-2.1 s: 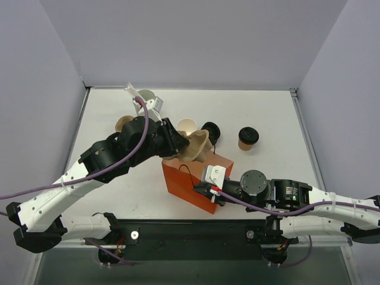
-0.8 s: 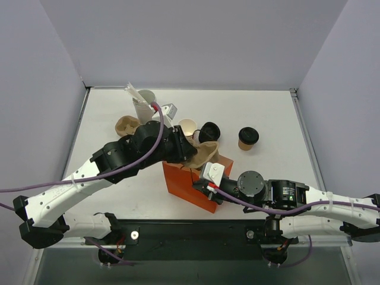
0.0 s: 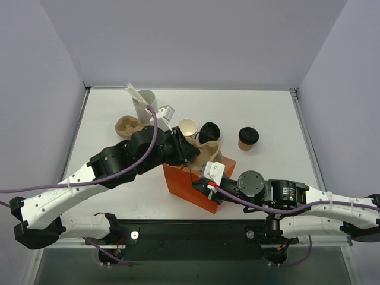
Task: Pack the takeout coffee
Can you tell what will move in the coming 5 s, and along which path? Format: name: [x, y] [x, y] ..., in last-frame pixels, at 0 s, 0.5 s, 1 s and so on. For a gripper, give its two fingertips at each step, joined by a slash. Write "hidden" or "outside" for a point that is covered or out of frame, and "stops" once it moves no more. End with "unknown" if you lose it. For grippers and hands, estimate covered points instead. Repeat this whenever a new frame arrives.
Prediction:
orange paper bag: [198, 180] [198, 180] [198, 180] [198, 180] [198, 179] [199, 178] [198, 173] [196, 166] [196, 164] stops
robot's left gripper: [194, 151]/[199, 151] [193, 151]/[199, 151] [192, 150]/[198, 150] [193, 153]/[198, 152] [194, 156]/[200, 157] [195, 157]/[201, 158] [194, 154]/[199, 155] [194, 153]/[199, 155] [193, 152]/[198, 153] [190, 149]/[196, 150] [185, 146]/[191, 146]
robot's right gripper: [192, 185]/[192, 185] [192, 185]/[192, 185] [191, 184]/[191, 184] [189, 189]/[191, 183] [200, 193]/[204, 182] [223, 178]/[228, 170] [241, 164]/[249, 162] [234, 158]/[243, 158] [226, 150]/[234, 149] [222, 152]/[222, 151] [221, 158]/[221, 158]

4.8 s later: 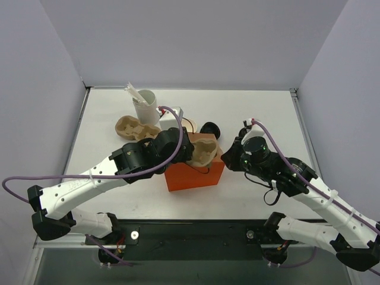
orange paper bag: [194, 163] [194, 160] [193, 160] [192, 159] [192, 159] [191, 159] [191, 160] [191, 158] [190, 155] stops
brown pulp cup carrier: [195, 152] [195, 147] [197, 144] [192, 141] [192, 142] [192, 144] [192, 149] [192, 163] hidden hidden hidden
robot's left gripper: [187, 147]/[193, 147] [183, 143]/[189, 142] [185, 140]/[191, 139] [179, 139]/[185, 137] [180, 139]/[186, 137] [181, 144]/[188, 142] [176, 144]/[188, 142] [184, 143]/[196, 143] [162, 145]/[174, 144] [140, 142]/[153, 142] [151, 155]/[163, 156]
robot's right gripper: [222, 157]/[222, 157] [221, 156]/[221, 156] [220, 156]/[220, 156] [219, 155]/[219, 155] [218, 155]/[218, 155] [219, 155]/[219, 155] [220, 153]/[220, 153] [220, 150]/[221, 150] [219, 142]/[226, 142] [214, 136]/[224, 135] [216, 136]/[216, 136]

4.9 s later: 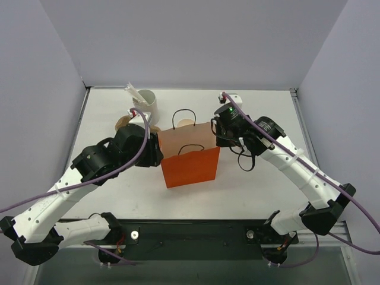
orange paper bag: [189, 154] [189, 157] [190, 156] [190, 157] [191, 158] [192, 158] [189, 164] [190, 156] [191, 167] stops
robot's left gripper: [151, 155]/[163, 156] [150, 152]/[162, 154] [143, 148]/[155, 149] [141, 149]/[153, 150] [150, 148]/[163, 149] [167, 145]/[168, 145] [160, 148]/[160, 148] [162, 146]/[162, 146] [157, 150]/[164, 150] [157, 151]/[167, 152] [163, 149]/[163, 149]
robot's right gripper: [218, 139]/[219, 139] [214, 145]/[214, 145] [215, 152]/[215, 152] [219, 151]/[219, 151] [215, 140]/[224, 141] [220, 143]/[221, 143] [223, 142]/[223, 142] [219, 137]/[219, 137] [219, 140]/[223, 141] [228, 137]/[237, 138] [246, 126]/[262, 129]

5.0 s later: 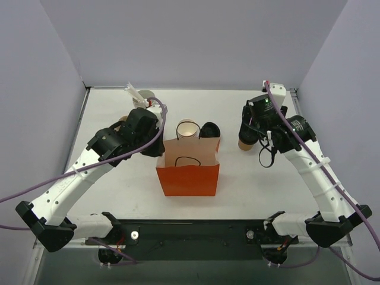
brown pulp cup carrier: hidden hidden hidden hidden hidden [191, 174] [190, 174] [189, 175] [187, 176] [184, 177] [187, 178]
brown coffee cup with black lid: [248, 138] [248, 138] [248, 138] [248, 138] [248, 138] [248, 138] [248, 138] [248, 138] [248, 138] [245, 132] [230, 113]
robot's left gripper: [163, 150]/[163, 150] [155, 151]/[162, 152] [155, 147]/[162, 148] [158, 146]/[158, 146] [167, 144]/[167, 144] [171, 145]/[171, 145] [168, 145]/[168, 145] [166, 147]/[166, 147] [162, 147]/[162, 147] [159, 146]/[159, 146] [164, 148]/[164, 148]
robot's right gripper: [248, 124]/[265, 127] [247, 126]/[268, 130] [245, 126]/[266, 129] [246, 126]/[266, 129] [248, 131]/[267, 134] [243, 133]/[261, 134] [241, 132]/[259, 132] [241, 133]/[258, 132] [242, 132]/[257, 131] [242, 123]/[256, 122] [227, 109]/[244, 104]

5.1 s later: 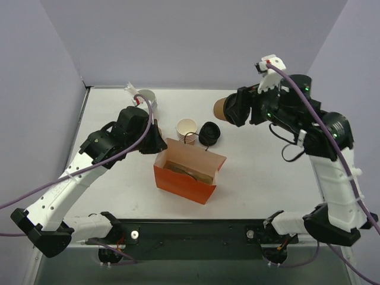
orange paper bag: [188, 170] [191, 154] [193, 158] [200, 163] [204, 169] [204, 176] [205, 179] [205, 180] [206, 180] [206, 178] [210, 176]
brown pulp cup carrier: [187, 178] [189, 160] [191, 162] [200, 162] hidden hidden hidden hidden hidden hidden hidden
brown coffee cup with black lid: [228, 110] [214, 132] [196, 153] [202, 160] hidden hidden hidden hidden hidden hidden hidden
robot's left gripper: [166, 146]/[166, 146] [174, 127]/[174, 127] [169, 141]/[169, 141] [176, 148]/[176, 148] [179, 154]/[179, 154] [165, 168]/[171, 171] [170, 173]/[176, 176] [173, 176]/[179, 179] [172, 171]/[179, 174] [177, 170]/[181, 172] [180, 171]/[180, 171]
robot's right gripper: [230, 111]/[247, 104] [227, 137]/[238, 125] [202, 159]/[212, 144] [201, 166]/[211, 149] [204, 182]/[211, 164] [203, 189]/[210, 172] [205, 190]/[212, 174] [208, 190]/[215, 173] [208, 190]/[215, 174] [210, 190]/[217, 174] [216, 184]/[222, 168]

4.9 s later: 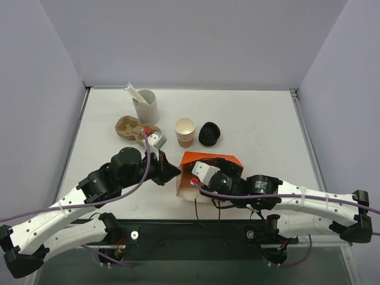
orange paper bag: [210, 176] [211, 174] [211, 174] [212, 174] [211, 173] [210, 171] [206, 168] stops
robot's right gripper: [216, 184]/[224, 169] [216, 189]/[218, 172] [220, 185]/[220, 169] [221, 181]/[220, 165] [218, 176]/[217, 160] [220, 176]/[219, 160] [214, 169]/[212, 154] stops

